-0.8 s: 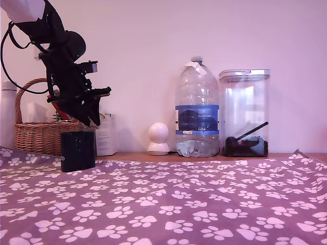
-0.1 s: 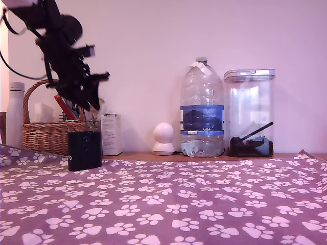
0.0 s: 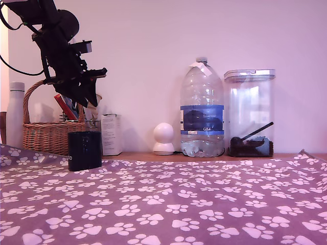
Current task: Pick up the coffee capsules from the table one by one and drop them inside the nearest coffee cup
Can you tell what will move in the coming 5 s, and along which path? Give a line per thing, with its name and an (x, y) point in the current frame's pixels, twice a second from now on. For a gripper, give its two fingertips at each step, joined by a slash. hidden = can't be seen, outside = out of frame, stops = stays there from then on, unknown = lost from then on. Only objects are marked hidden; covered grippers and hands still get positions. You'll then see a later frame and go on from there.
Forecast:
small beige coffee capsule: (93, 103) (91, 111) (87, 117) (77, 120) (68, 121) (65, 120) (62, 119) (62, 118) hidden hidden hidden
black robot gripper: (86, 107)/(96, 107) (83, 115)/(94, 115) (79, 121)/(90, 121) (70, 124)/(81, 124) (61, 126)/(72, 125) (57, 124)/(69, 123) (55, 122)/(66, 122) (53, 121)/(68, 121) (52, 121)/(73, 120) (61, 119)/(68, 118) (53, 107)/(56, 105)

